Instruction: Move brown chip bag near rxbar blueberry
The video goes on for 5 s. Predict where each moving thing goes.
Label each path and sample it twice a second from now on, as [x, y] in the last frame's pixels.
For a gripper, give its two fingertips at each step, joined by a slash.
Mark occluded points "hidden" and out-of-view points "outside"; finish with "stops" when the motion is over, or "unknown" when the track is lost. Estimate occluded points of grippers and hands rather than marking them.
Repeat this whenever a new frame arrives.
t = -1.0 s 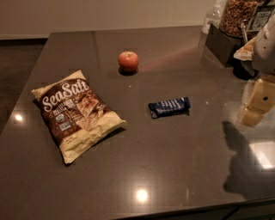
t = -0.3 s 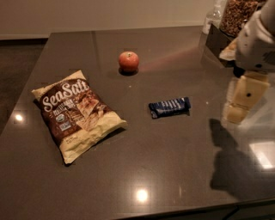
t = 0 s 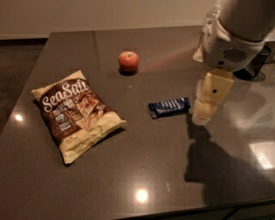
brown chip bag: [77, 115] [77, 115] [77, 115] [77, 115] [77, 115] [77, 115] [77, 115] [78, 114] [81, 110] [91, 100] [104, 96]
robot gripper: [199, 123]/[199, 99] [167, 126]/[167, 101] [135, 131]/[136, 106] [115, 138]/[117, 112] [102, 142]/[104, 115] [94, 144]/[96, 117] [91, 142]/[93, 118] [95, 133]/[96, 119] [101, 122]/[101, 116] [110, 109]/[110, 105] [123, 103]/[123, 99]

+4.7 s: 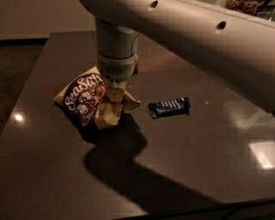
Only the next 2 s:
brown chip bag: [96, 98] [109, 95] [117, 94] [123, 94] [129, 95]
robot gripper: [115, 106]/[115, 102] [127, 101]/[127, 97] [136, 100]/[136, 96] [143, 101]/[143, 97] [150, 102]/[150, 98]

